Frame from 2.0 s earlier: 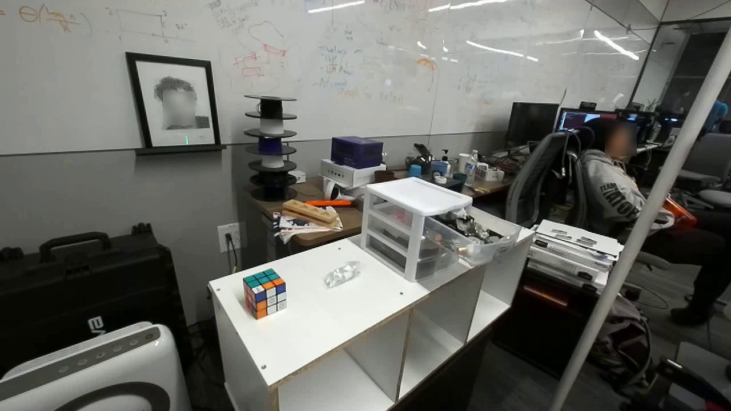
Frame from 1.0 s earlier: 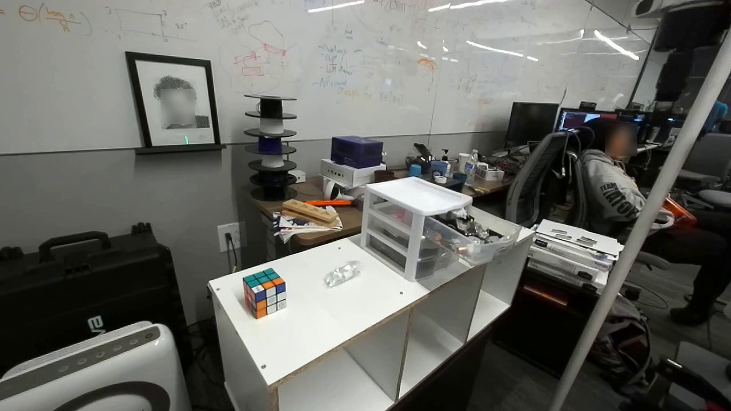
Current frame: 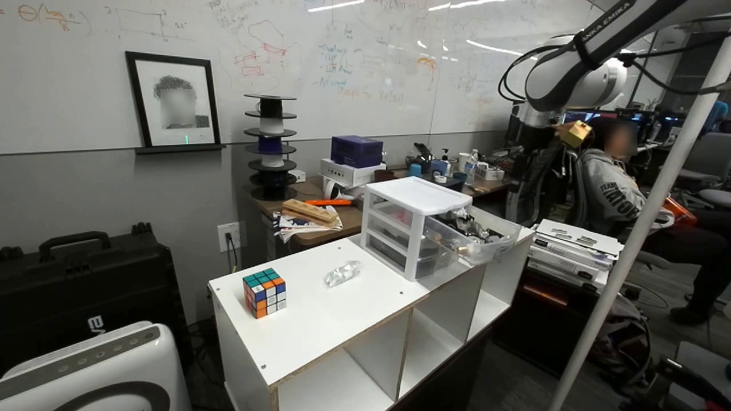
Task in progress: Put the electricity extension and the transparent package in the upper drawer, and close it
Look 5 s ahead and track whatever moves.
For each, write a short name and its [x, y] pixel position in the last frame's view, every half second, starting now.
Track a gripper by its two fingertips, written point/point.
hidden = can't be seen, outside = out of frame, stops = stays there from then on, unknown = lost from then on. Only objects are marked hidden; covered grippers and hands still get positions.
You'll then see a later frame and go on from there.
grey electricity extension: [468, 215] [468, 215] [468, 215] [468, 215] [468, 215] [470, 215] [480, 211] [493, 191] [507, 169] [530, 183] [527, 199]
gripper: [526, 183]/[516, 193] [498, 185]/[486, 193] [490, 202]/[478, 208] [484, 212]/[471, 219] [471, 222]/[461, 227] [466, 221]/[462, 222] [483, 220]/[480, 222] [492, 188]/[488, 190] [503, 166]/[499, 168] [526, 179]/[525, 182] [521, 199]/[521, 203]

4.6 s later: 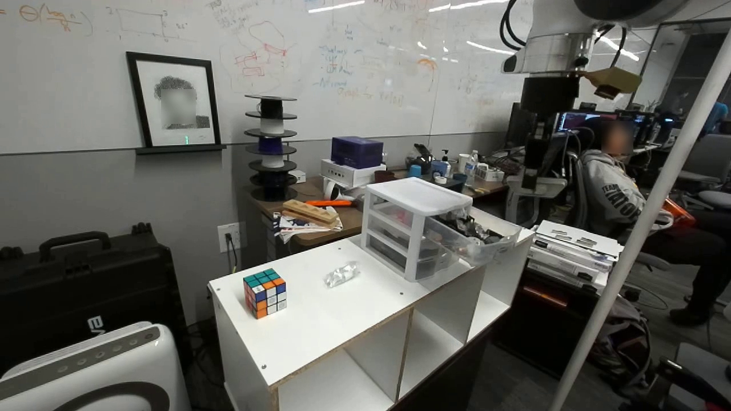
grey electricity extension: [535, 187] [525, 202] [514, 205] [496, 216] [476, 227] stops
gripper: [529, 184]/[528, 187] [518, 199]/[517, 203] [507, 197]/[505, 200] [493, 204]/[491, 207] [496, 184]/[485, 194] [583, 118]/[564, 127] [603, 112]/[585, 121] [600, 117]/[583, 127] [537, 136]/[525, 152] [459, 172]/[446, 193] [412, 209]/[401, 235]

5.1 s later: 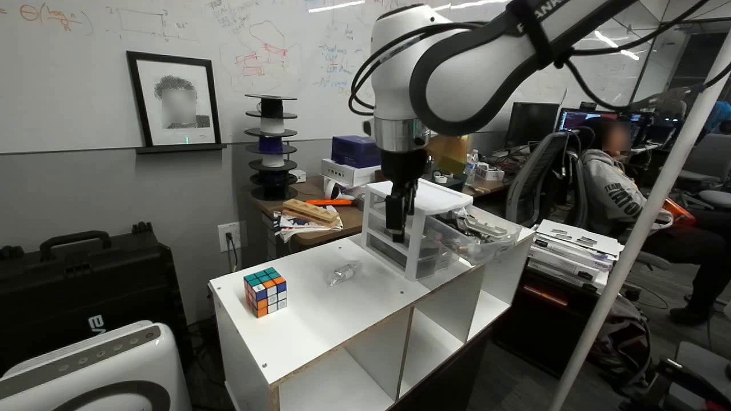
transparent package: [342, 274] [342, 274] [342, 274] [346, 274] [351, 273] [358, 269] [364, 228] [384, 192] [433, 187] [478, 200] [491, 212]
gripper: [408, 214]/[399, 240] [375, 233]/[379, 259] [343, 248]/[354, 274] [343, 266]/[358, 290] [350, 274]/[357, 284] [365, 275]/[367, 278] [362, 229]/[363, 233] [382, 187]/[383, 190] [439, 188]/[439, 192] [487, 202]/[487, 206] [493, 211]/[493, 215]

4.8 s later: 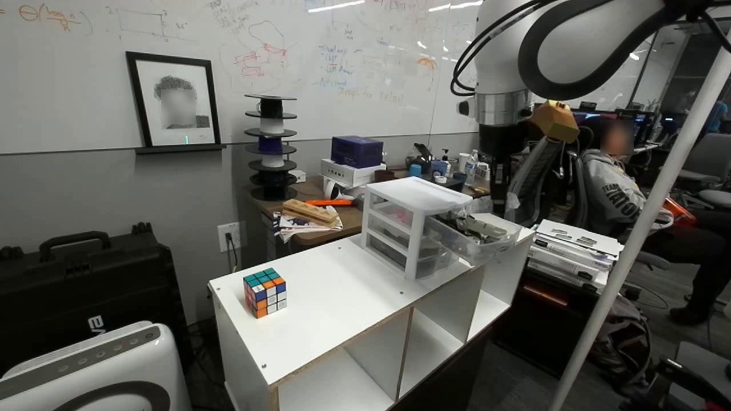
grey electricity extension: [476, 227] [476, 228] [476, 228] [476, 228] [476, 228] [476, 228] [476, 228] [475, 228] [470, 227] [463, 225] [442, 214]
transparent package: [495, 207] [485, 219] [482, 223] [481, 225] [480, 226] [480, 226] [480, 226] [478, 226] [473, 225] [466, 224] [447, 213]
clear plastic drawer: [468, 235] [468, 235] [468, 235] [468, 235] [468, 235] [468, 235] [468, 235] [467, 235] [462, 233] [456, 231] [435, 218]
gripper: [499, 208]/[499, 212] [487, 221]/[487, 224] [481, 223]/[480, 230] [482, 205]/[474, 223] [515, 169]/[497, 187] [550, 193]/[528, 209] [580, 227]/[559, 246] [544, 230]/[522, 249] [523, 238]/[506, 258] [514, 235]/[506, 249] [485, 220]/[485, 221]

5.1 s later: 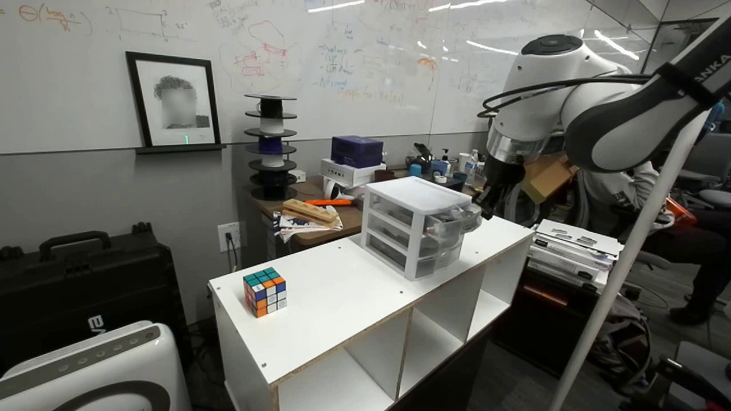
grey electricity extension: [441, 212] [441, 212] [441, 212] [442, 212] [442, 212] [435, 212] [430, 210] [426, 207] stops
transparent package: [445, 211] [445, 210] [446, 211] [447, 211] [447, 211] [440, 210] [435, 209] [431, 207] stops
clear plastic drawer: [434, 216] [434, 215] [435, 215] [435, 216] [435, 216] [429, 214] [425, 212] [421, 210] stops
gripper: [485, 217]/[485, 217] [483, 200]/[482, 200] [491, 203]/[491, 203] [517, 172]/[517, 172] [495, 215]/[495, 216] [468, 257]/[468, 258] [463, 233]/[463, 233] [459, 231]/[459, 231] [449, 226]/[449, 226] [454, 229]/[454, 229] [527, 255]/[527, 255]

